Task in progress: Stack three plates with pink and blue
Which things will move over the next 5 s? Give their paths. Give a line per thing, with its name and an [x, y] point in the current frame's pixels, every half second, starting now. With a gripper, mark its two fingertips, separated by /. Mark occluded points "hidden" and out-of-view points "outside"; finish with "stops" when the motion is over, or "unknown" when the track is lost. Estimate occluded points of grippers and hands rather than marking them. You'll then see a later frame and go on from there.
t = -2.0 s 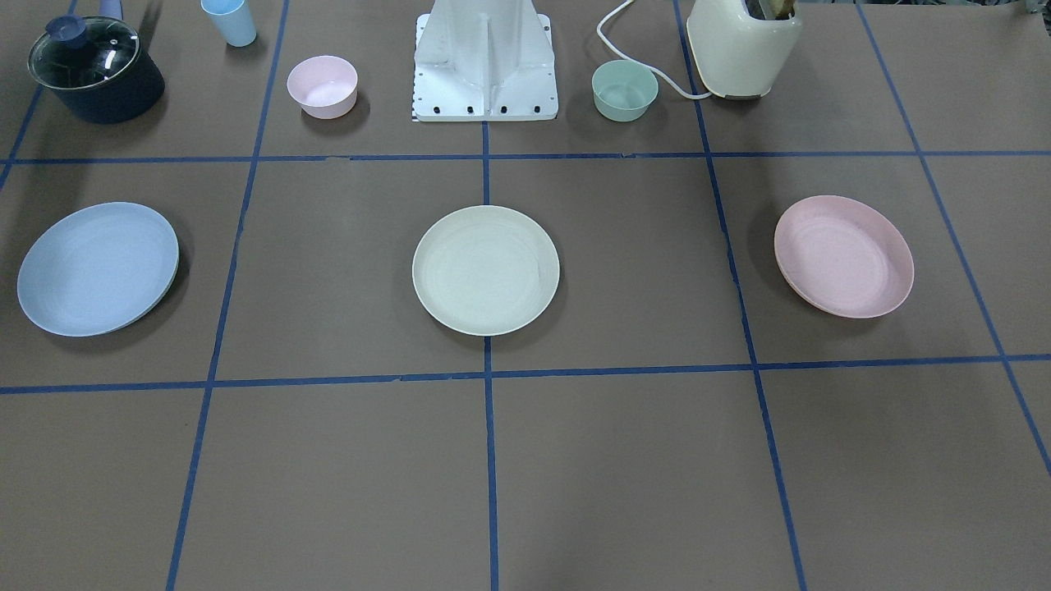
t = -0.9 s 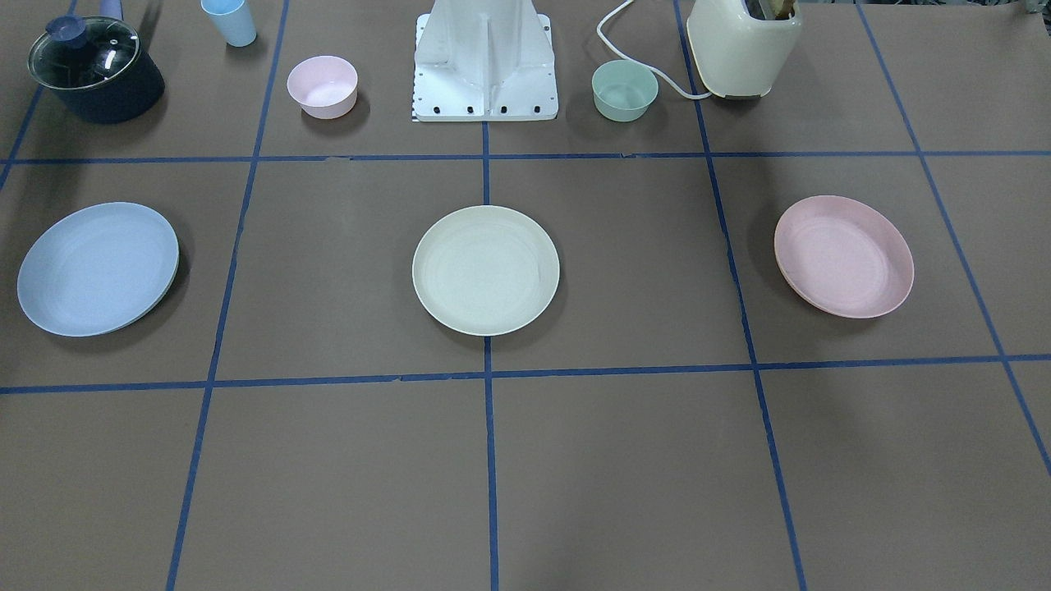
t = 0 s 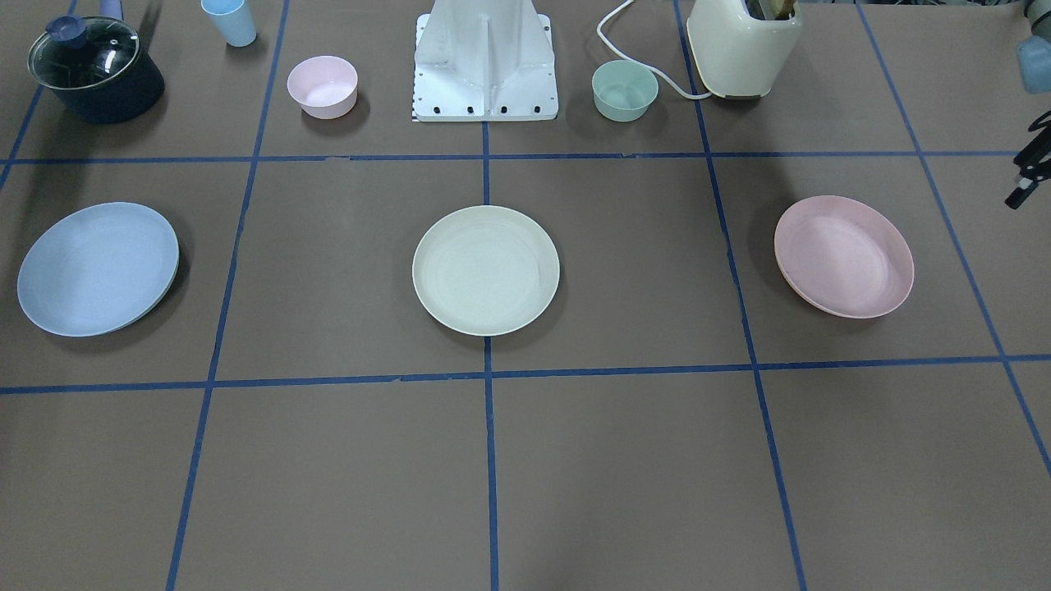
pink plate: [844, 256] [844, 256] [844, 256] [837, 257] [809, 257] [728, 255] [646, 252] [562, 257] [498, 266] [493, 267] [489, 269]
robot's left gripper: outside/[1011, 210] [985, 256]/[933, 243] [929, 261]/[893, 256] [908, 262]/[896, 261] [891, 260]/[890, 260] [858, 252]/[856, 251] [777, 246]/[775, 246] [622, 258]/[620, 258] [569, 256]/[567, 256] [564, 252]/[553, 252] [613, 233]/[558, 224]

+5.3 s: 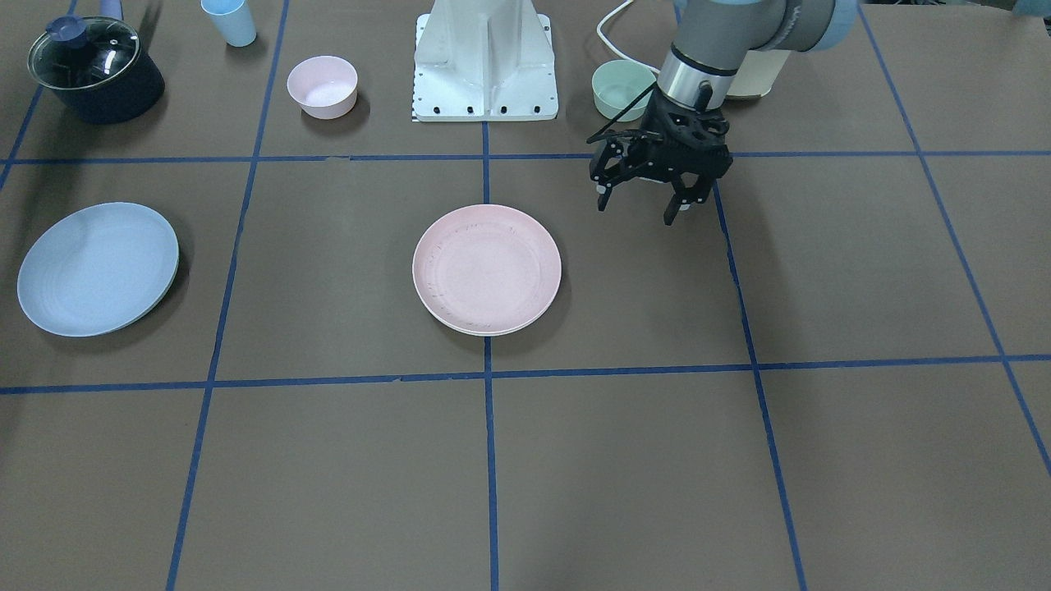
blue plate: [99, 269] [99, 269] [99, 269] [108, 269] [130, 268] [188, 280] [259, 297] [356, 277] [453, 257] [484, 259] [486, 264]
robot's left gripper: [662, 221]/[602, 208] [705, 223]/[642, 208] [707, 224]/[644, 208] [707, 223]/[644, 208] [707, 223]/[645, 209] [709, 224]/[647, 210] [788, 242]/[719, 225] [1010, 258]/[924, 236] outside/[1002, 235] outside/[997, 228] outside/[1036, 230]
robot's right gripper: outside [38, 250]/outside [48, 256]/[15, 260] [38, 259]/[34, 259] [53, 263]/[51, 264] [97, 282]/[95, 282] [183, 294]/[181, 294] [347, 262]/[345, 262] [409, 236]/[406, 236] [416, 248]/[381, 247] [315, 285]/[244, 285]

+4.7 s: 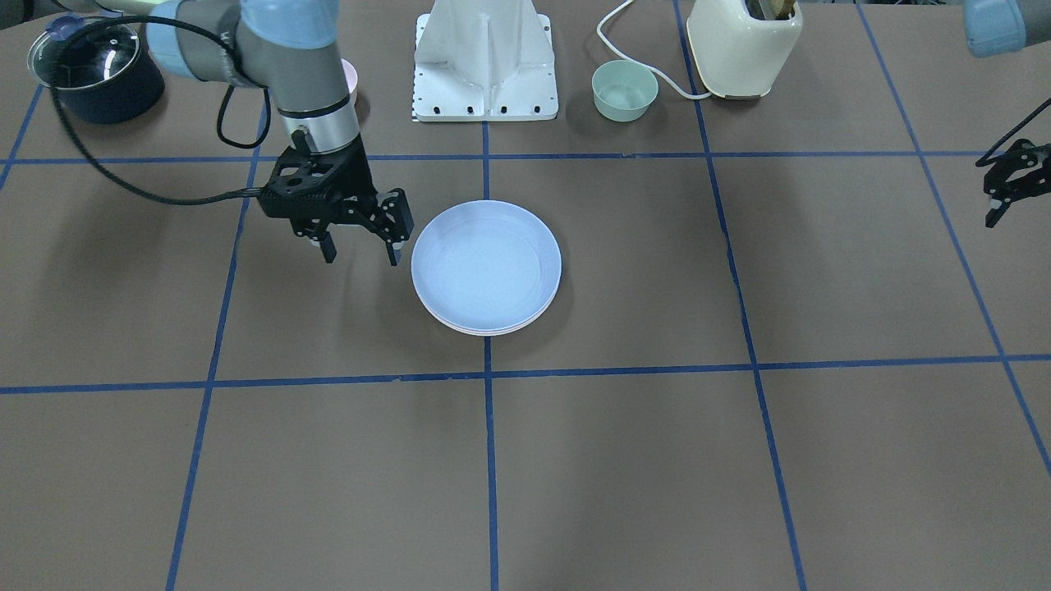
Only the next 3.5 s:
robot's left gripper: outside/[994, 225] outside outside outside outside outside stops
robot's right gripper: [396, 261]/[343, 259] [210, 295]/[131, 303] outside outside outside stops

